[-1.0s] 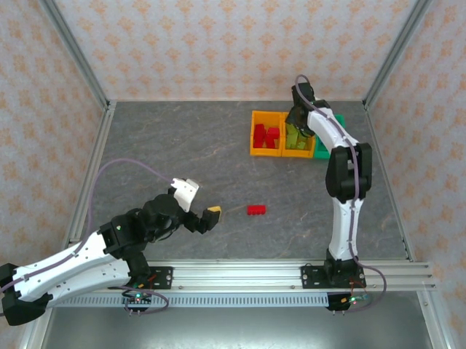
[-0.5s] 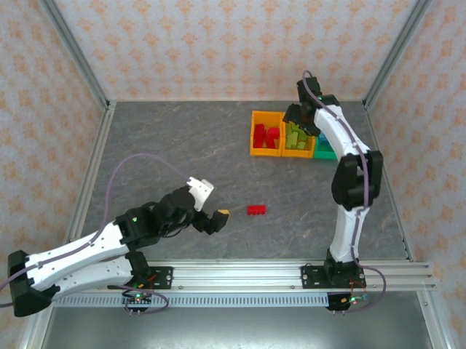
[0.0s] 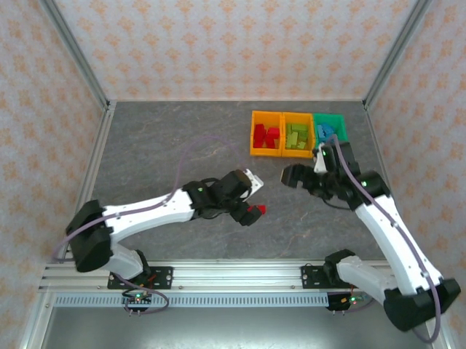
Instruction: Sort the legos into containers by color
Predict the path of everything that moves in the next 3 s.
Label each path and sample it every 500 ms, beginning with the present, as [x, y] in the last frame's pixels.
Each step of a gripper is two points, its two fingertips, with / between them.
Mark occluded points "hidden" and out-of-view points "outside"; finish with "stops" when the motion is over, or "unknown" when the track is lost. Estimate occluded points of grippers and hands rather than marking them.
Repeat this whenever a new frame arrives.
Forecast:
red lego brick: [256, 210] hidden hidden hidden hidden [272, 124] [268, 127]
robot's left gripper: [239, 191]/[256, 211] [252, 201]/[260, 213] [255, 206]/[258, 210] [263, 131]/[268, 134] [263, 115]/[274, 120] [243, 127]/[258, 134] [167, 168]/[196, 176]
robot's right gripper: [285, 177]/[308, 185] [293, 203]/[316, 214] [289, 208]/[311, 218] [294, 197]/[314, 212] [296, 195]/[315, 210] [307, 187]/[329, 202] [331, 170]/[356, 183]

